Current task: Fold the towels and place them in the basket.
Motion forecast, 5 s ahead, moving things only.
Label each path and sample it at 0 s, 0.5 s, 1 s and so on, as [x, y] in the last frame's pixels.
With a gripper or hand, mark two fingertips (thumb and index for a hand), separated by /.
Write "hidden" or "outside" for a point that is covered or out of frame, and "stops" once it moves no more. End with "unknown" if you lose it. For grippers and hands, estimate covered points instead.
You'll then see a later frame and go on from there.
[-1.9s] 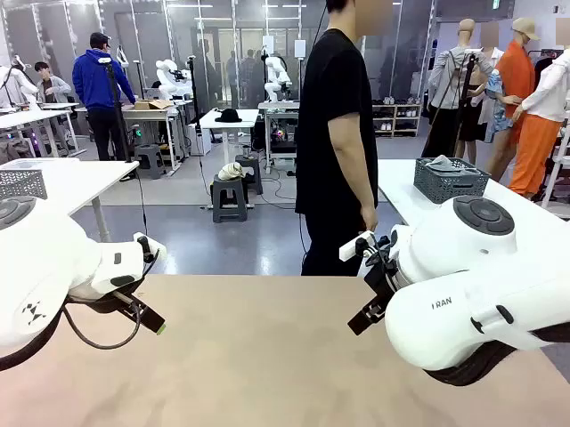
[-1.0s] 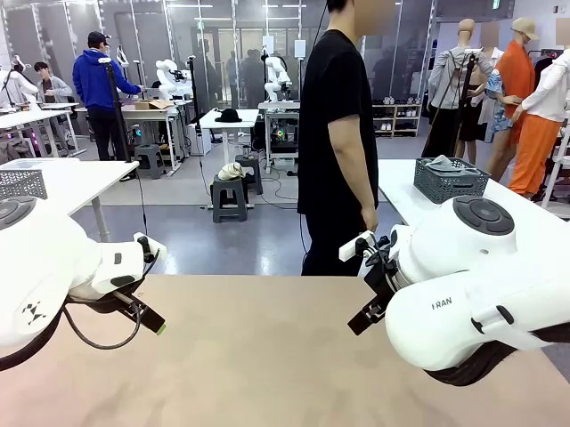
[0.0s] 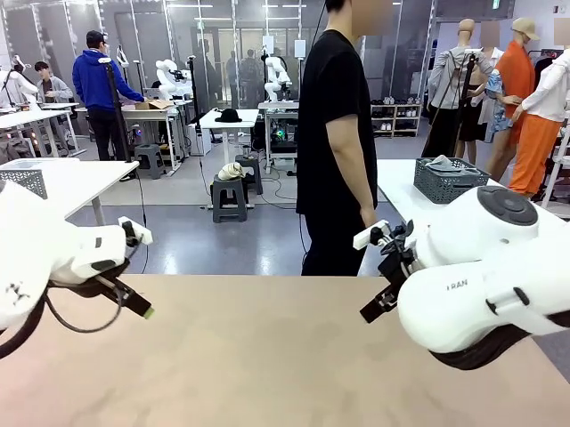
dark gray plastic basket: [451, 181] [451, 181] [451, 181] [451, 181] [451, 181] [451, 181] [451, 181] [451, 181] [451, 181] [451, 181] [437, 163]
light gray towel: [448, 167] [448, 167] [448, 167] [448, 167] [448, 167] [448, 167] [448, 167] [448, 167] [448, 167] [448, 167] [432, 152]
hand on the left: [374, 228]/[367, 235] [373, 228]/[365, 236] [374, 228]/[365, 236] [375, 228]/[366, 236] [399, 211]/[392, 221] [429, 190]/[424, 201] [455, 173]/[454, 186] [464, 169]/[469, 182] [463, 169]/[468, 184] [463, 169]/[468, 184] [447, 151]/[450, 162]
hand on the right: outside outside outside outside outside outside [403, 149]/[406, 156] outside outside outside [419, 137]/[422, 142]
robot's left gripper: [146, 315]/[119, 296] [106, 256]/[82, 240] [70, 197]/[48, 181] [52, 182]/[31, 165] [53, 182]/[32, 165] [53, 182]/[32, 165] [41, 148]/[19, 131] [10, 103]/outside [16, 92]/[7, 79] [18, 70]/[12, 62] [25, 67]/[19, 58]
robot's right gripper: [397, 296]/[366, 317] [448, 260]/[419, 279] [527, 211]/[497, 230] outside outside outside outside/[567, 120] outside outside outside outside

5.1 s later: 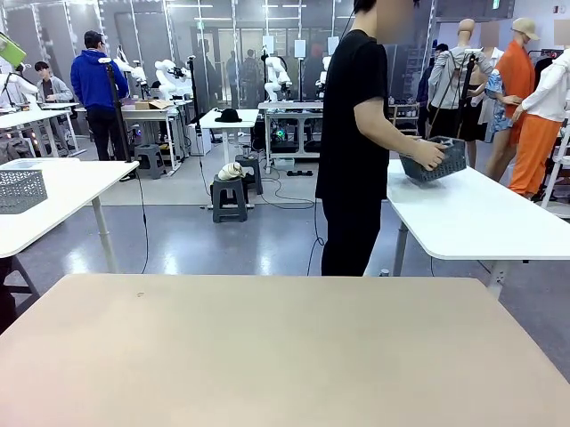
dark gray plastic basket: [434, 159] [436, 131] [442, 116] [446, 105] [454, 114] [456, 164] [474, 184] [496, 197] [518, 210] [523, 213] [523, 213]
green towel: hidden hidden [419, 126] [411, 146] [409, 152] stops
blue-gray towel: hidden hidden [413, 136] [397, 157] [393, 162] stops
light gray towel: [428, 149] [419, 120] [424, 136] [430, 165] [431, 172] hidden hidden hidden [431, 172] stops
hand on the left: [443, 146]/[446, 157] [437, 119]/[443, 131] [438, 107]/[449, 120] [441, 94]/[456, 105] [452, 100]/[465, 112] [457, 150]/[463, 164] [438, 179]/[438, 192] [412, 202]/[407, 213] [387, 226]/[377, 235] [396, 223]/[387, 233] [377, 232]/[366, 241]
hand on the right: [419, 137]/[422, 142] outside outside [419, 97]/[427, 96] [426, 100]/[432, 101] [433, 141]/[436, 147] [431, 155]/[433, 162] [427, 162]/[427, 170] [423, 169]/[421, 178] [415, 158]/[413, 165] [416, 145]/[415, 152]
robot's left gripper: [26, 67]/[21, 58] [31, 65]/[26, 56] [32, 66]/[27, 56] [32, 66]/[27, 56] [24, 65]/[19, 55] outside outside outside outside outside outside

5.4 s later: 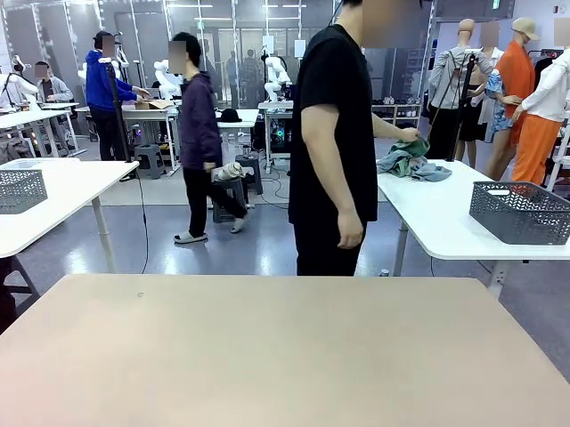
green towel: [411, 151] [423, 153] [323, 206] [302, 227] [301, 233] [286, 232] [249, 331] [254, 364] [254, 360] [253, 353] [253, 353]
hand on the left: [361, 238]/[350, 247] [368, 196]/[363, 207] [330, 178]/[333, 191] [299, 184]/[301, 195] [271, 190]/[273, 199] [221, 185]/[223, 194] [169, 230]/[165, 245] [195, 290]/[191, 306] [204, 296]/[199, 310] [214, 283]/[203, 299] [255, 267]/[249, 276]
hand on the right: [417, 134]/[416, 141] [421, 119]/[426, 123] [352, 160]/[353, 168] [336, 184]/[334, 194] [349, 197]/[343, 208] [350, 193]/[343, 206] [346, 222]/[340, 238] [329, 291]/[325, 307] [323, 298]/[321, 313] [323, 284]/[321, 299] [371, 250]/[371, 262]

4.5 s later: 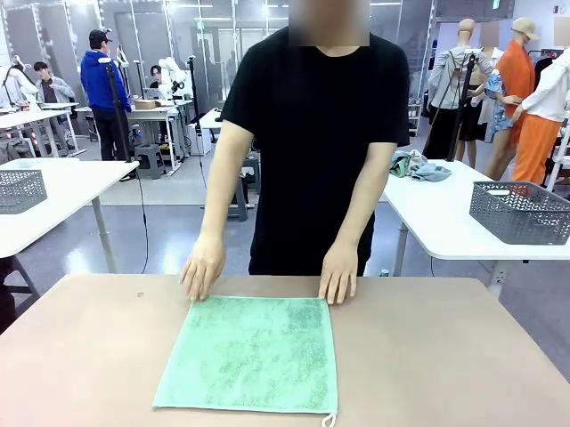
blue-gray towel: [393, 162] [393, 162] [393, 162] [393, 162] [393, 162] hidden hidden hidden hidden [398, 164] [406, 179]
hand on the left: [214, 283]/[203, 299] [255, 267]/[249, 276] [261, 272]/[255, 279] [286, 276]/[277, 284] [311, 272]/[303, 281] outside outside outside outside [424, 151]/[424, 162] [441, 148]/[437, 159]
hand on the right: [323, 284]/[321, 299] [371, 250]/[371, 262] [357, 232]/[358, 242] [360, 210]/[364, 219] [365, 181]/[370, 188] outside outside outside outside [407, 141]/[412, 143] [411, 137]/[416, 141]
robot's left gripper: outside outside outside [59, 124]/[67, 109] [85, 247]/[99, 227] [85, 329]/[109, 295] [86, 339]/[111, 301] [92, 345]/[117, 307] [116, 385]/[141, 343] [133, 407]/[153, 362] [136, 424]/[155, 380]
robot's right gripper: outside outside outside/[566, 55] [461, 92]/[455, 108] [377, 201]/[374, 223] [352, 279]/[355, 308] [351, 284]/[355, 314] [349, 287]/[353, 317] [340, 322]/[339, 361] [339, 368]/[336, 413] [333, 398]/outside

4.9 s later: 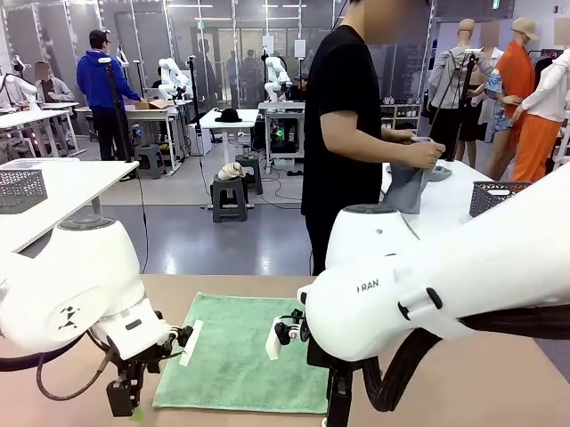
blue-gray towel: [407, 178] [404, 181] [414, 176] [456, 153] [431, 195] [423, 196] [426, 194] [427, 194] [429, 194] [430, 195] [420, 188]
hand on the left: [443, 146]/[439, 157] [434, 157]/[430, 166] [435, 155]/[432, 165] [460, 129]/[460, 141] [418, 190]/[412, 202] [412, 193]/[405, 203] [447, 188]/[442, 198] [458, 190]/[452, 199] [461, 189]/[460, 197] [443, 190]/[445, 202] [419, 191]/[422, 202]
hand on the right: [412, 136]/[418, 140] [405, 143]/[411, 147] [407, 140]/[413, 144] [433, 106]/[441, 109] outside outside [424, 162]/[428, 167] [425, 162]/[429, 168] [425, 163]/[429, 169] [417, 168]/[422, 175] [409, 162]/[413, 169]
robot's left gripper: [136, 421]/[155, 377] [138, 425]/[157, 383] outside/[158, 384] [144, 424]/[161, 380] outside/[162, 388] outside/[164, 388] outside/[166, 390] [159, 416]/[166, 398] [165, 404]/[165, 403] [165, 405]/[166, 402] [166, 391]/[168, 387]
robot's right gripper: [333, 395]/outside [330, 404]/outside [328, 401]/outside [333, 396]/outside [335, 399]/outside [331, 399]/outside [330, 399]/outside [328, 408]/[327, 425] [327, 412]/[327, 419] [326, 412]/[326, 419] [323, 396]/[323, 403]

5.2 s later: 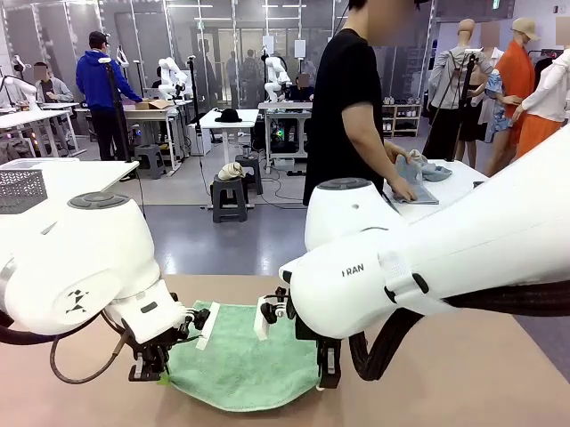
green towel: [248, 355] [247, 358] [246, 365] [245, 368] [245, 369] [246, 367] [247, 362] [249, 350] [252, 341] [250, 335] [250, 333]
blue-gray towel: [413, 182] [411, 181] [411, 191] [411, 194] [411, 201] [411, 205] [411, 206] hidden [460, 233] stops
hand on the left: [412, 190]/[415, 200] [404, 185]/[403, 194] [393, 190]/[388, 200] [417, 192]/[412, 202] [420, 198]/[414, 208] [427, 200]/[422, 211] [436, 199]/[434, 210] outside [464, 229]/[458, 237] outside outside
hand on the right: [407, 156]/[411, 163] [414, 162]/[424, 165] [412, 187]/[421, 188] [413, 186]/[419, 192] [418, 189]/[424, 197] outside outside outside outside outside outside
robot's left gripper: [164, 385]/[165, 382] [160, 390]/[162, 386] [156, 403]/[157, 400] [157, 417]/[158, 413] [157, 417]/[159, 414] [157, 417]/[159, 413] [162, 390]/[164, 386] [162, 366]/[164, 362] [172, 326]/[172, 324] [181, 312]/[182, 310] [182, 319]/[184, 311]
robot's right gripper: [322, 385]/[323, 392] [324, 389]/[324, 396] [324, 411]/[323, 422] outside outside outside [319, 409]/[319, 412] [328, 375]/[329, 378] [328, 327]/[329, 330] [325, 322]/[326, 324] [323, 314]/[324, 320]

